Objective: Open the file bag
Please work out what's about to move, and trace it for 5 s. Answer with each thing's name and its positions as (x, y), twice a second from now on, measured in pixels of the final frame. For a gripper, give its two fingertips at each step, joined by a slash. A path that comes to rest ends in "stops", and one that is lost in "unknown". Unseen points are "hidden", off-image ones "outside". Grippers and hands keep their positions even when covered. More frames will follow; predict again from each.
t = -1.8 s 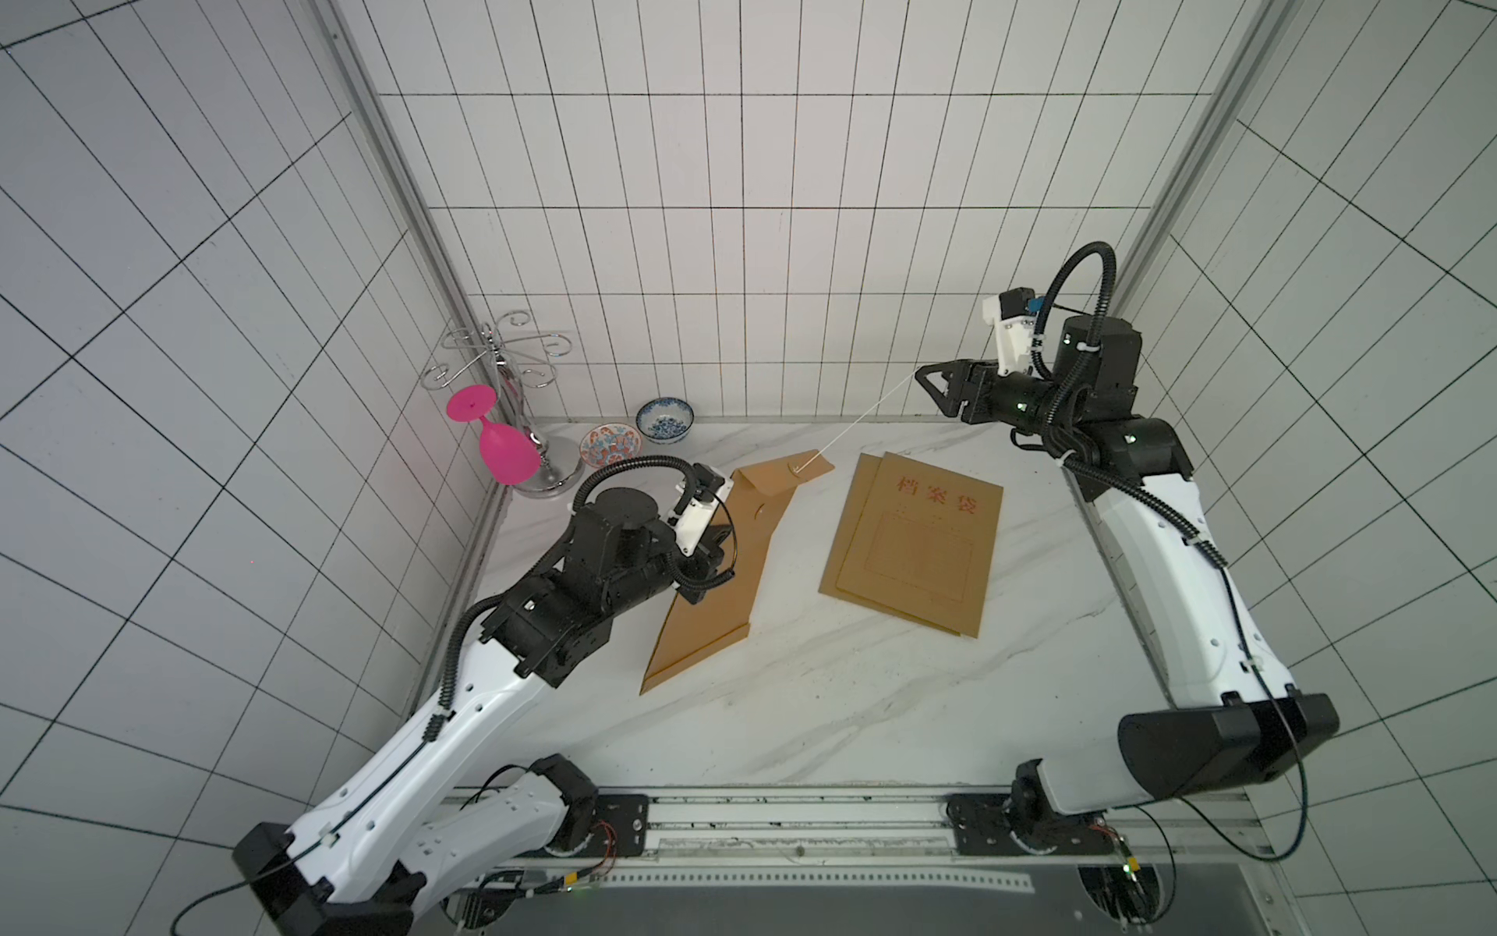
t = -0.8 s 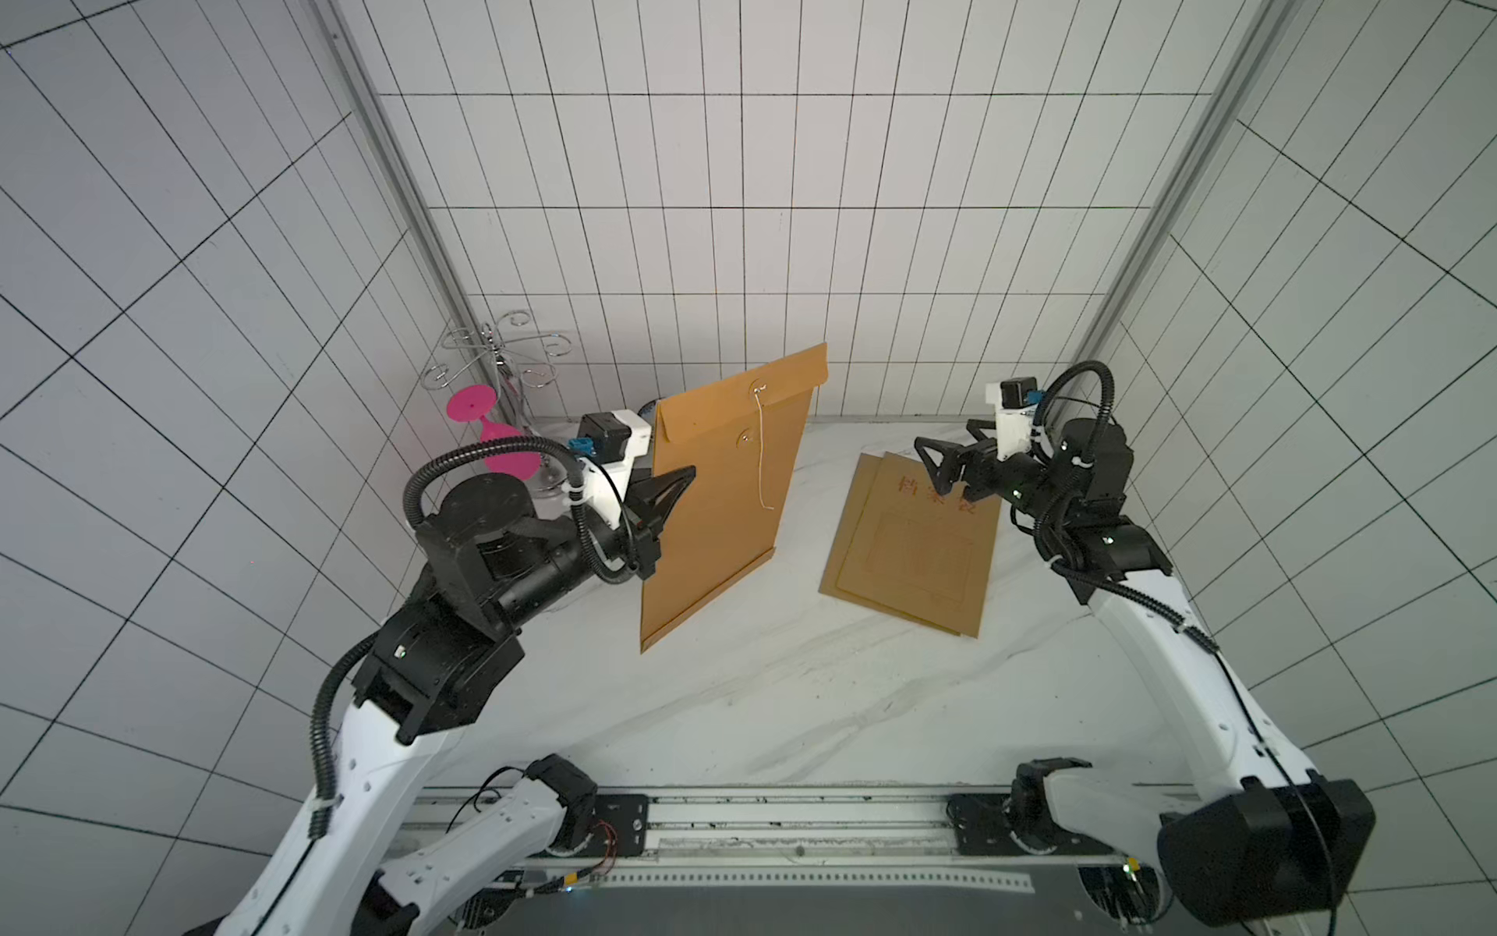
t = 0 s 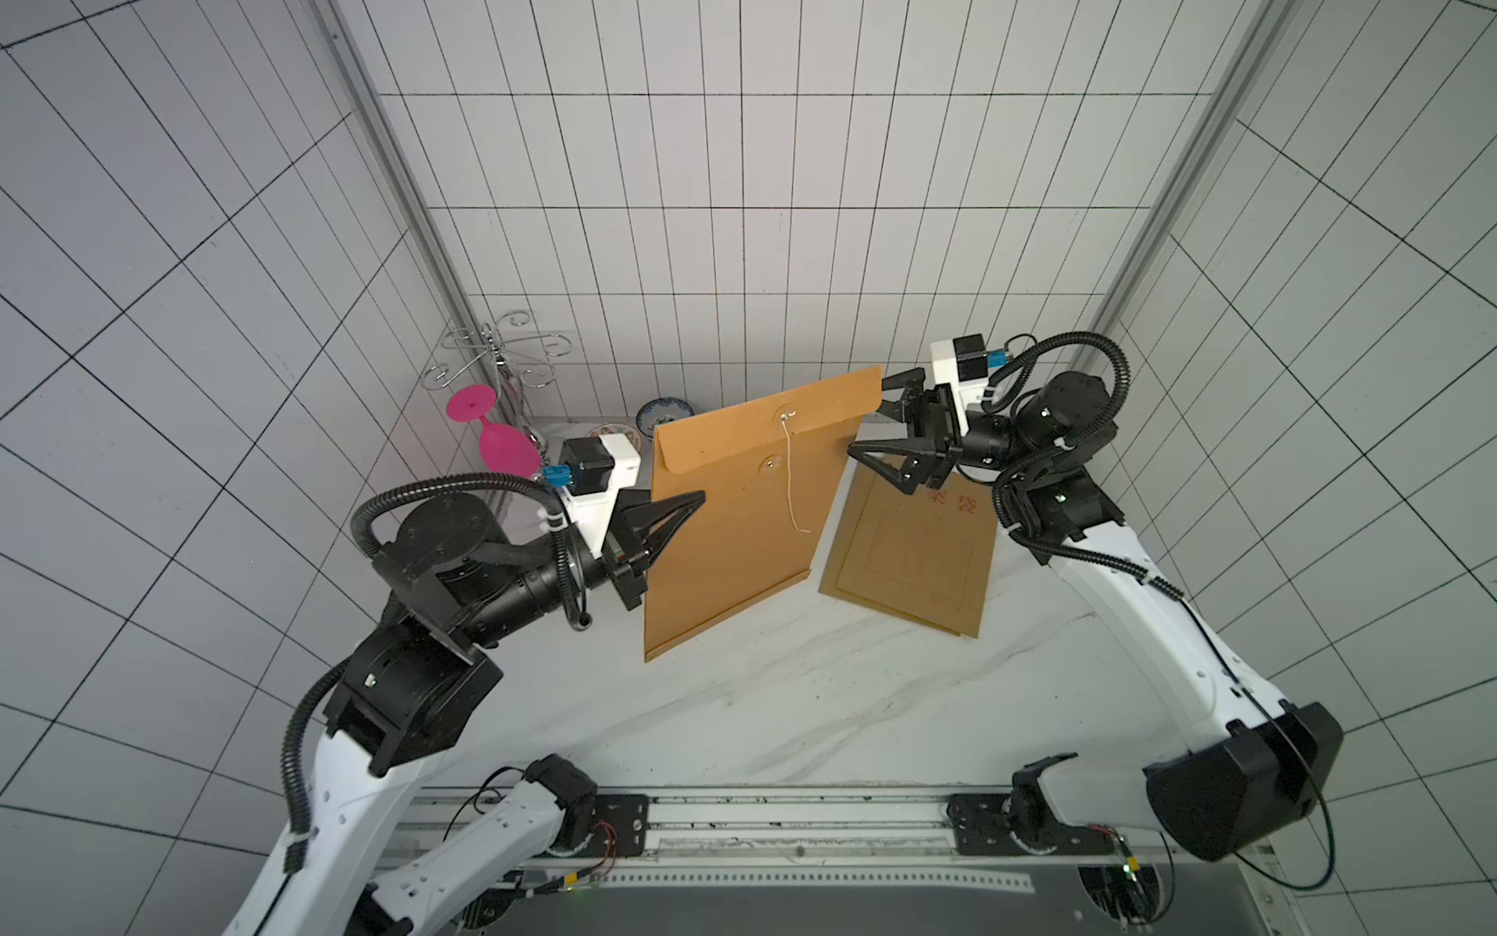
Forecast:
orange-brown paper file bag: (748, 503) (751, 508) (754, 513) (757, 510) (772, 496) (734, 551) (666, 616) (660, 607) (660, 612) stops
robot's left gripper: (702, 493)/(702, 493) (706, 501)/(706, 501) (707, 504)/(707, 504) (707, 509)/(707, 510) (626, 446)/(695, 491) (540, 424)/(628, 441) (513, 412)/(606, 424) (569, 446)/(650, 463) (587, 460)/(663, 477) (589, 467)/(664, 483) (660, 481)/(722, 497)
robot's right gripper: (850, 443)/(850, 391) (857, 407)/(851, 365) (862, 399)/(855, 370) (858, 389)/(858, 388) (850, 399)/(850, 398) (778, 453)/(778, 452) (695, 471)/(696, 471) (708, 504)/(708, 505) (706, 524)/(708, 525) (696, 511)/(725, 523) (806, 460)/(855, 464)

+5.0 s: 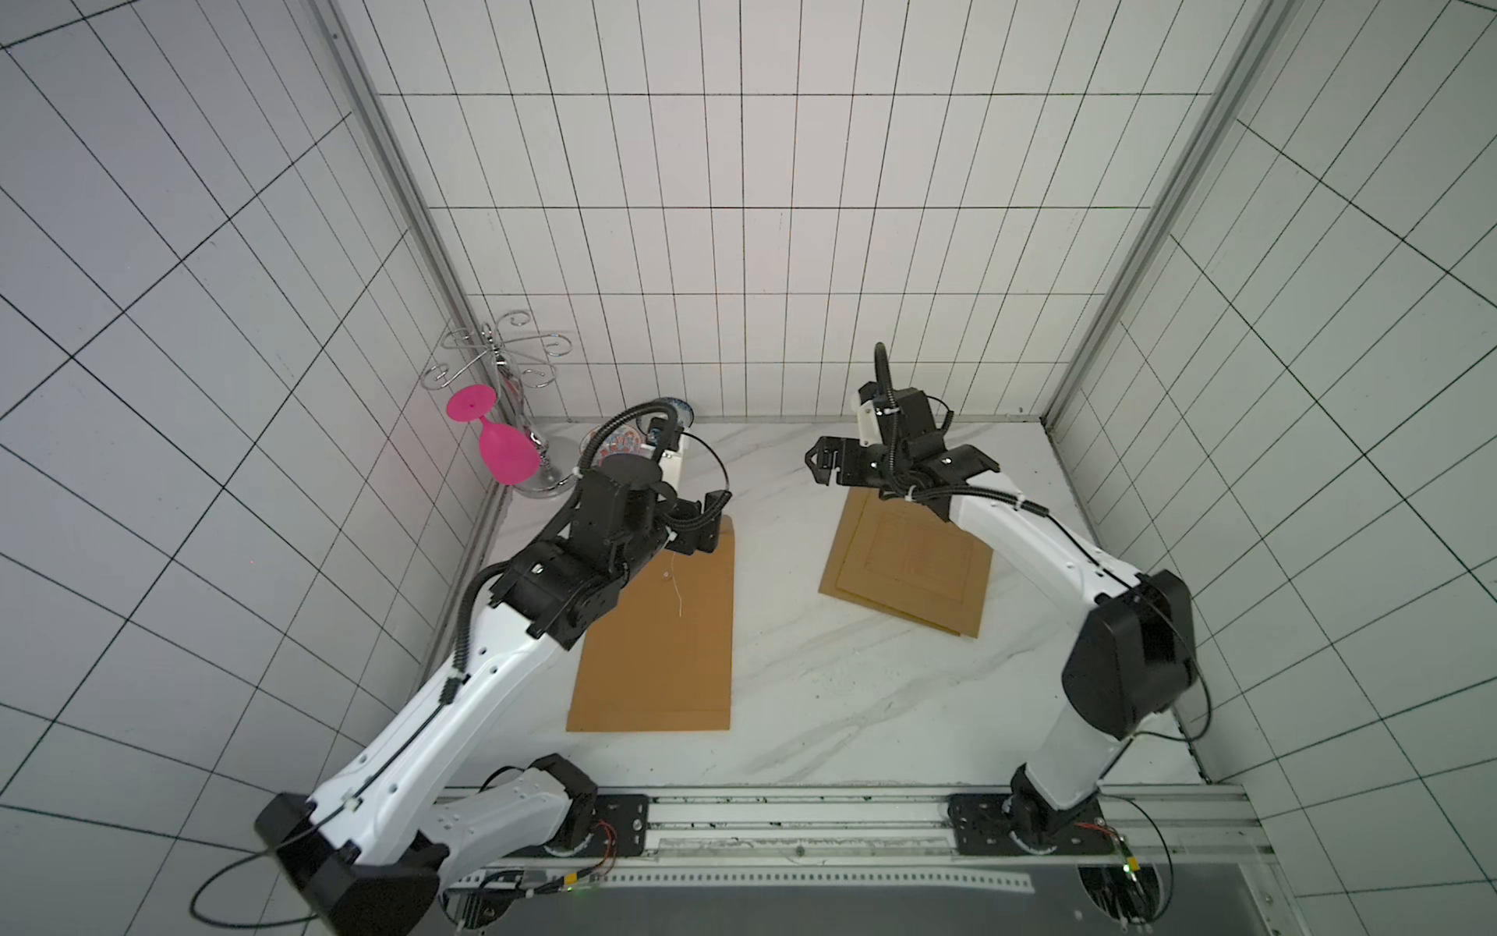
robot's left gripper: (660, 481)/(722, 497) (806, 519)/(843, 532) (850, 548)/(876, 555) (845, 553)/(872, 561) (845, 553)/(873, 561) (848, 552)/(875, 562) (850, 552)/(877, 562) (850, 552)/(877, 562) (832, 522)/(878, 543) (870, 548)/(908, 604) (904, 564)/(931, 623)
robot's right gripper: (806, 460)/(855, 464) (961, 531)/(998, 561) (997, 572)/(1015, 607) (986, 586)/(1003, 619) (978, 585)/(992, 618) (970, 578)/(982, 610) (973, 570)/(982, 598) (978, 584)/(978, 585) (988, 575)/(988, 576) (972, 556)/(972, 557) (960, 554)/(961, 555)

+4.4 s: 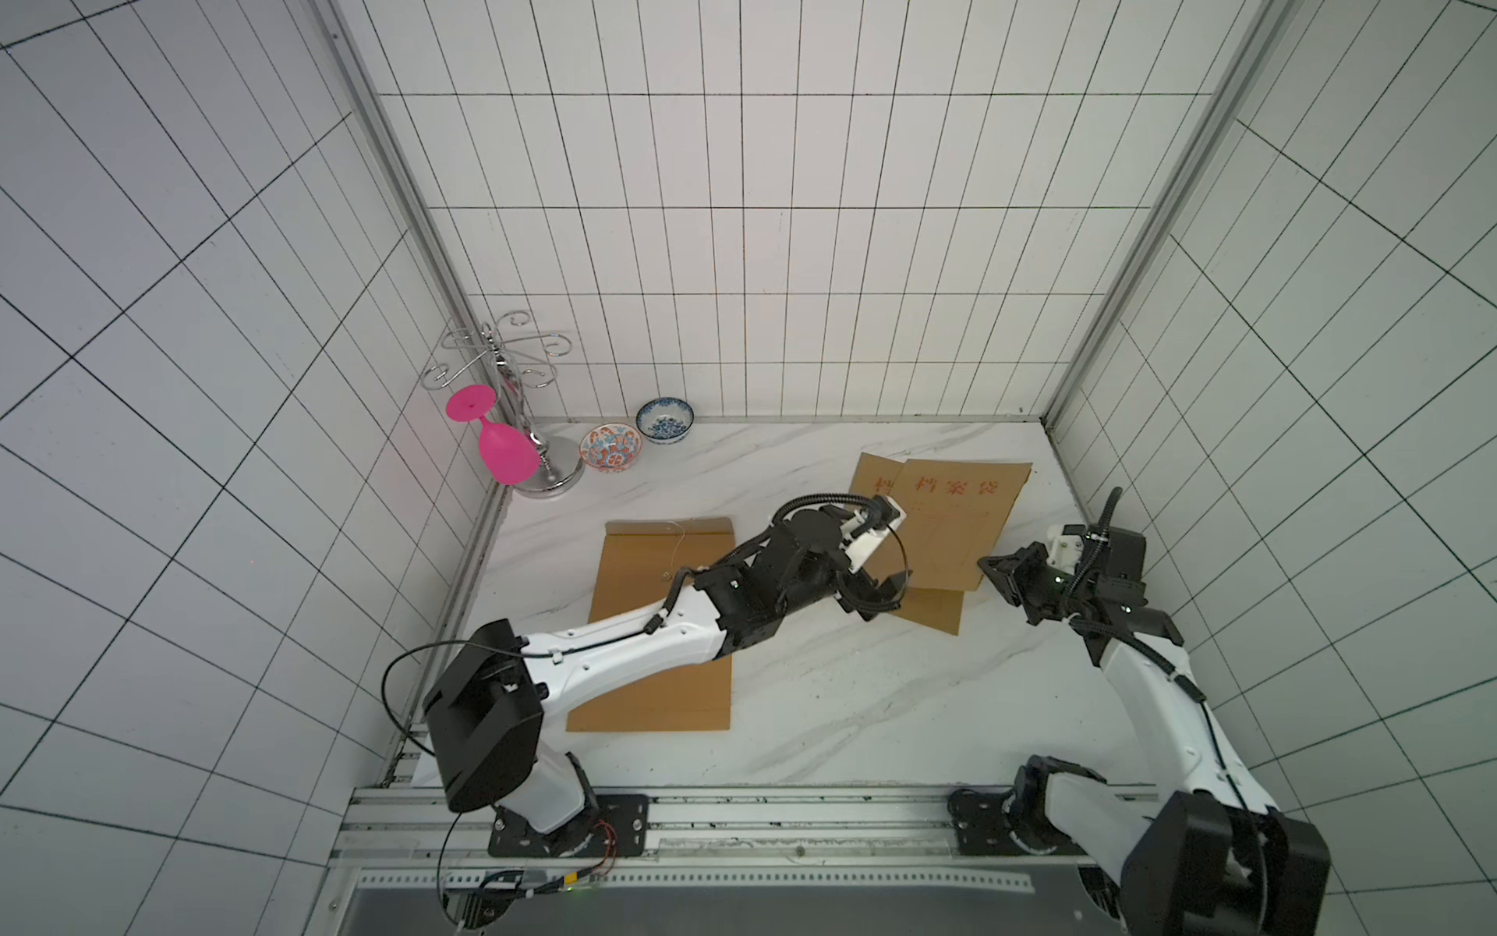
brown file bag with white buttons: (945, 524) (924, 524) (908, 528) (907, 529) (921, 450) (887, 366) (849, 282) (850, 243) (873, 239) (859, 253) (851, 304)
robot's left gripper: (861, 520)/(905, 571) (892, 561)/(923, 619) (911, 563)/(928, 602) (918, 572)/(919, 573) (881, 497)/(882, 497) (840, 437)/(841, 437) (766, 364)/(766, 364) (719, 365)/(719, 365) (724, 374)/(724, 374) (709, 372)/(720, 380) (640, 378)/(713, 417)
robot's right gripper: (979, 562)/(979, 563) (961, 555)/(962, 556) (956, 556)/(957, 557) (955, 557)/(956, 559) (1001, 497)/(1020, 533) (992, 455)/(1014, 483) (967, 379)/(976, 395) (946, 324)/(928, 318) (971, 286)/(944, 278) (960, 279)/(958, 279) (933, 333)/(933, 332)

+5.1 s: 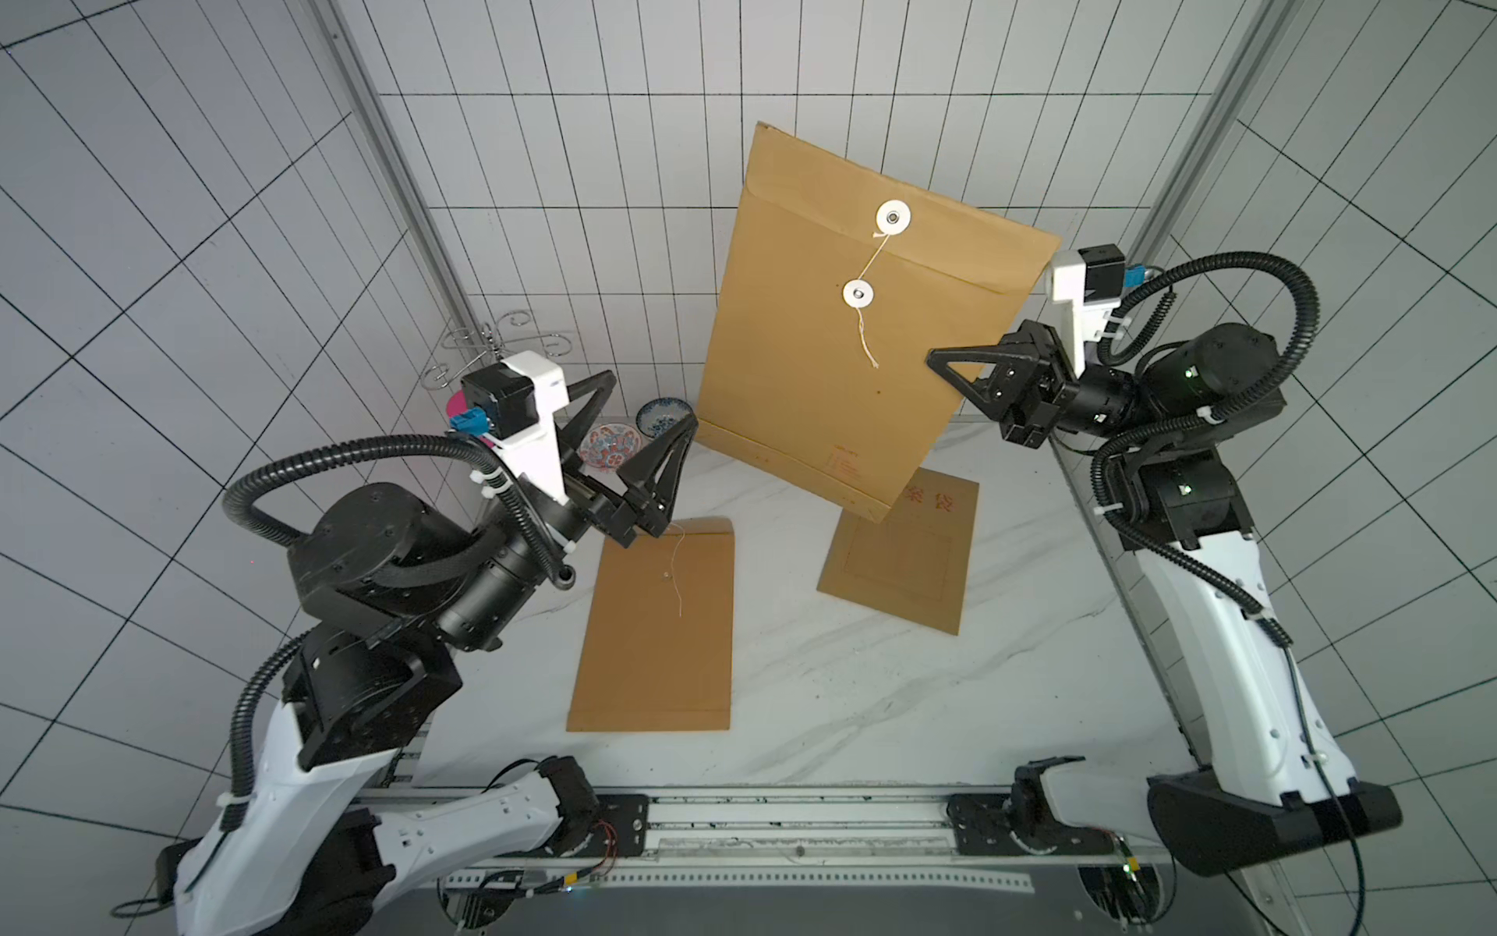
brown file bag with white buttons: (851, 321) (849, 388) (860, 411) (865, 426) (862, 430) (859, 440) (817, 424) (785, 419) stops
robot's left gripper: (621, 378)/(697, 419) (656, 360)/(717, 396) (712, 366)/(751, 421) (748, 378)/(767, 439) (770, 400)/(775, 434) (765, 421)/(765, 423) (758, 401)/(758, 401) (732, 402)/(732, 402) (734, 418)/(734, 418) (731, 432)/(731, 432) (732, 434)/(732, 434)
robot's right gripper: (933, 351)/(933, 350) (929, 387)/(929, 386) (936, 411)/(936, 410) (948, 426)/(947, 424) (943, 427)/(942, 426) (940, 428)/(940, 427) (948, 436)/(976, 387) (917, 457)/(930, 421) (855, 472)/(858, 431) (837, 467)/(836, 419) (821, 466)/(818, 424)

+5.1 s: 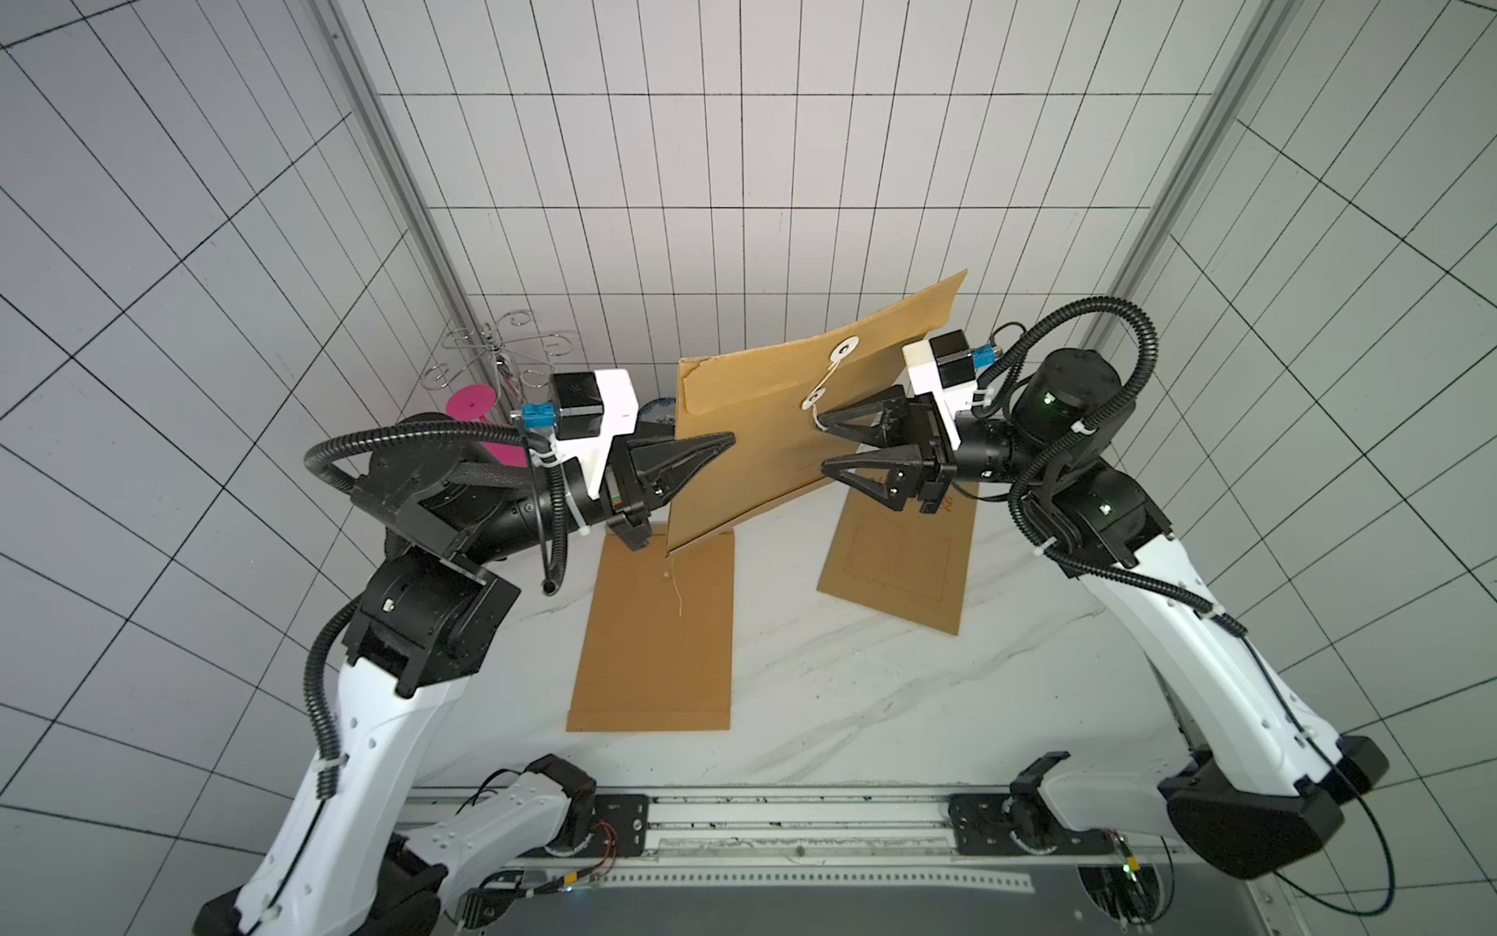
brown file bag with white buttons: (786, 421) (788, 424) (786, 431) (788, 421) (784, 425) (772, 435) (760, 454) (751, 468) (752, 470) (771, 472) (805, 442)
robot's left gripper: (732, 434)/(732, 435) (732, 436)/(732, 436) (731, 440)/(731, 441) (727, 422)/(727, 422) (723, 414)/(723, 414) (738, 429)/(738, 429) (744, 439)/(744, 439) (741, 444)/(742, 444) (738, 449)/(738, 449) (744, 456)/(745, 456) (764, 431)/(764, 431)
robot's right gripper: (822, 463)/(818, 422) (817, 453)/(815, 426) (812, 439)/(812, 437) (802, 441)/(802, 440) (787, 455)/(787, 454) (783, 452)/(784, 450) (787, 444)/(787, 443) (813, 421)/(814, 420) (833, 410)/(834, 409) (857, 409)/(858, 408) (869, 414)/(869, 414)

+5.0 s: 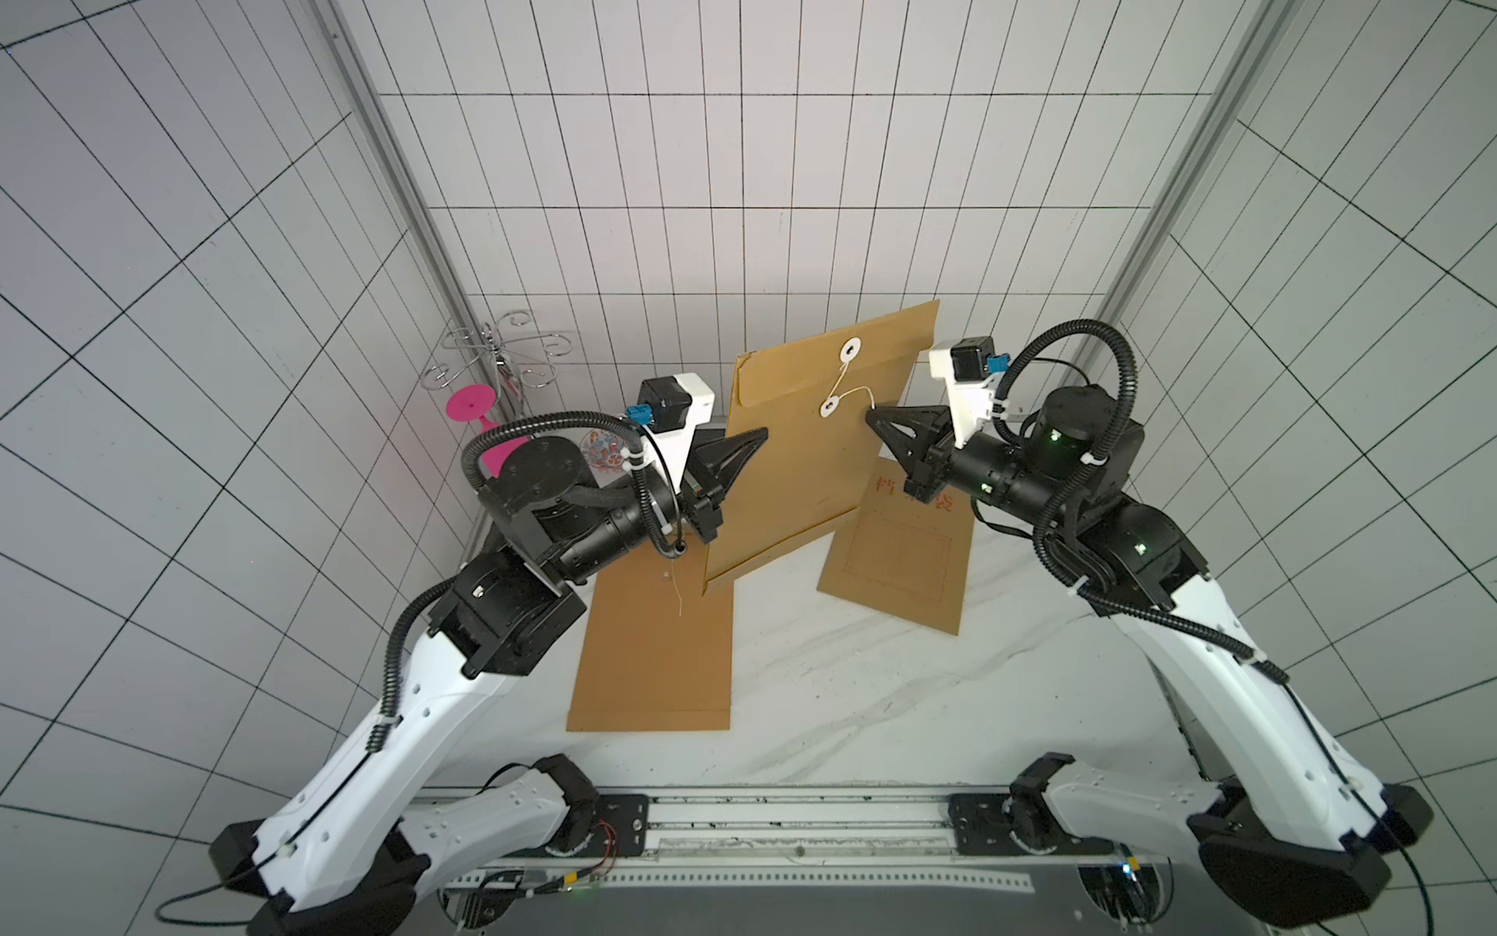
brown file bag with white buttons: (805, 442) (802, 426) (802, 424) (793, 419) (790, 424) (778, 437) (769, 469) (755, 502) (753, 519) (754, 518) (767, 509)
robot's left gripper: (764, 431)/(764, 431) (761, 420)/(761, 420) (760, 415)/(761, 415) (759, 405)/(759, 405) (760, 408)/(760, 409) (757, 416)/(757, 417) (759, 449)/(759, 449) (759, 477)/(759, 477) (749, 496)/(749, 496) stops
robot's right gripper: (869, 414)/(869, 414) (859, 438)/(860, 437) (853, 446)/(854, 446) (821, 465)/(821, 464) (791, 478)/(792, 477) (787, 474)/(788, 473) (790, 463)/(790, 463) (802, 448)/(803, 447) (815, 438)/(816, 437) (829, 439)/(829, 438) (852, 438)/(853, 437)

